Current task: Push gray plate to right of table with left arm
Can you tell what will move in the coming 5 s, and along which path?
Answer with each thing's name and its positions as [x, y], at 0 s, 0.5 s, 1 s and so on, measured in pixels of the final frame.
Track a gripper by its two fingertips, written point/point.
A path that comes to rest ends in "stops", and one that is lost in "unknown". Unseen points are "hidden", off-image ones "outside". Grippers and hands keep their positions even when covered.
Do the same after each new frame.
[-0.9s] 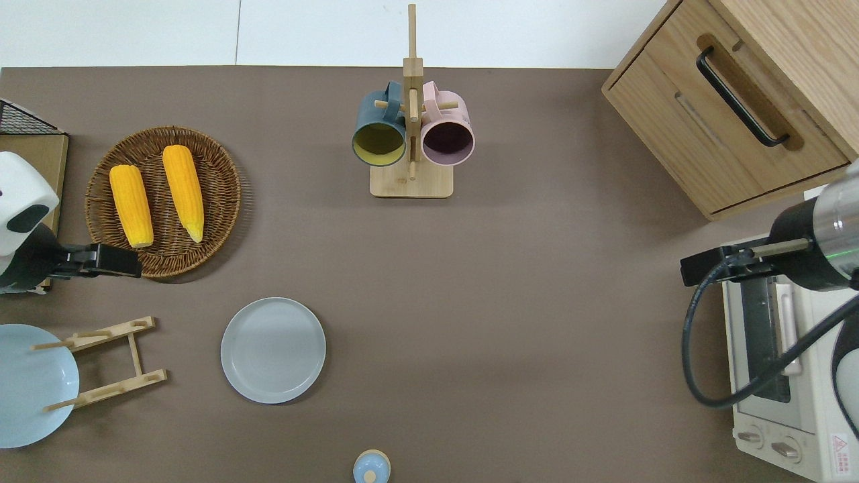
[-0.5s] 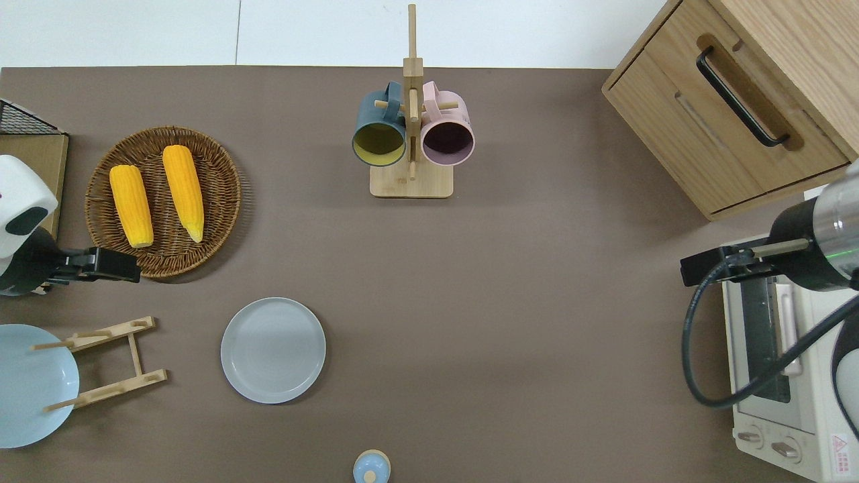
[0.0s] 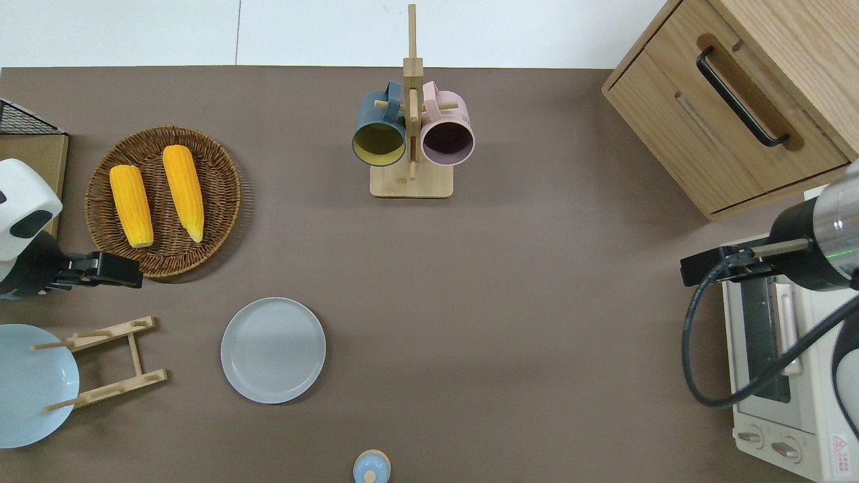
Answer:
gray plate: [272, 350] [272, 350] [272, 350] [272, 350] [272, 350] [272, 350] [272, 350] [272, 350] [331, 338] [404, 325] [462, 314]
robot's left gripper: [138, 282]/[72, 285] [153, 296]/[90, 299] [197, 330]/[142, 332] [224, 343]/[174, 347] [239, 351]/[191, 353] [242, 353]/[211, 354] [228, 351]/[226, 351] [229, 351]/[227, 351] [281, 344]/[280, 344] [358, 332]/[357, 332] [417, 322]/[416, 322]

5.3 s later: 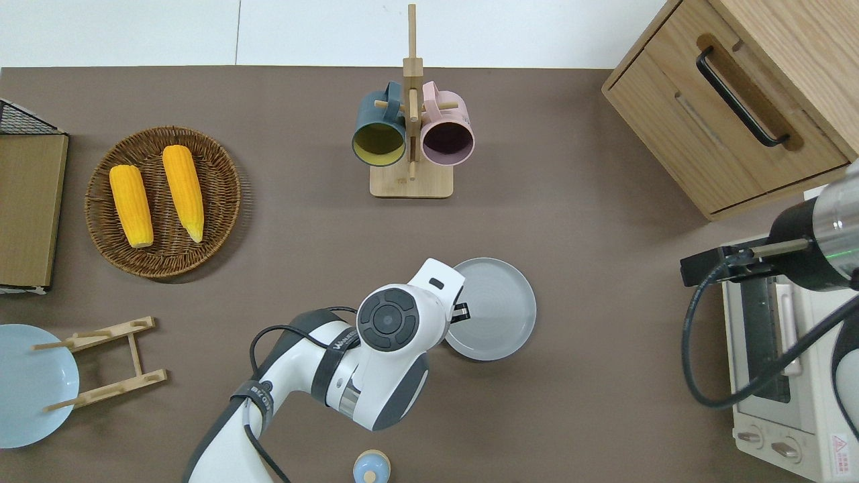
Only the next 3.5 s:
robot's left gripper: [443, 320]/[441, 320] [457, 320]/[456, 321] [459, 320]/[454, 321] [461, 302]/[423, 314] [411, 295]/[360, 307] [322, 282]/[265, 292] [247, 270]/[184, 277] [152, 258]/[82, 266]

